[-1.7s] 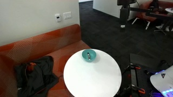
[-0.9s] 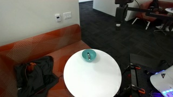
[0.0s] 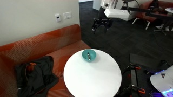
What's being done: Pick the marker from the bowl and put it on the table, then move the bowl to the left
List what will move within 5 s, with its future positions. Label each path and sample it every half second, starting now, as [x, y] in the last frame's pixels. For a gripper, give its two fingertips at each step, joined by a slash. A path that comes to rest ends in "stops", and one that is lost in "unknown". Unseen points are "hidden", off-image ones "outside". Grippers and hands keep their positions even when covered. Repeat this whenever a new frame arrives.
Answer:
gripper: [103, 33]/[93, 34] [102, 41]/[92, 42] [102, 42]/[92, 42] [102, 42]/[93, 43] [101, 45]/[93, 46] [100, 48]/[92, 49] [98, 49]/[90, 50] [96, 50]/[88, 51] [94, 52]/[87, 53] [93, 53]/[86, 54] [92, 53]/[85, 54]

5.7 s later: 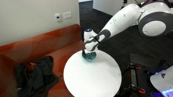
black and white marker: [89, 56] [88, 56] [87, 55] [86, 54] [86, 52] [90, 58] [93, 63] [93, 65] [94, 68] [95, 71] [95, 75]
gripper: [91, 54]/[85, 56] [89, 55]/[87, 55] [89, 55]/[87, 55] [86, 52]/[84, 52] [85, 49]/[83, 49] [88, 54]/[86, 55] [90, 59]/[89, 60] [91, 59]/[90, 60] [90, 67]/[90, 69] [92, 75]/[92, 77] [92, 75]/[93, 77]

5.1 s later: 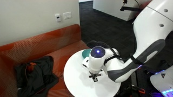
gripper: [92, 75]/[93, 77] [92, 77]/[93, 79] [93, 79]/[93, 80] [92, 78]/[94, 82] [90, 74]/[93, 83] [90, 68]/[91, 77] [92, 57]/[89, 64] [91, 51]/[87, 58] [88, 53]/[85, 59] [88, 55]/[84, 61] [88, 57]/[85, 62]

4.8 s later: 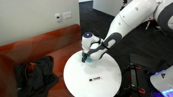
teal bowl: [89, 55] [89, 55] [88, 54] [85, 58] [83, 62] [80, 66] [79, 67] stops
gripper: [88, 56]/[84, 62] [87, 59]/[85, 61] [85, 59]/[85, 60] [84, 62]/[83, 62] [81, 68]/[81, 69] [78, 72]/[78, 73] [78, 73]/[78, 74] [78, 73]/[78, 74] [78, 70]/[78, 77] [78, 69]/[78, 79] [80, 64]/[80, 75]

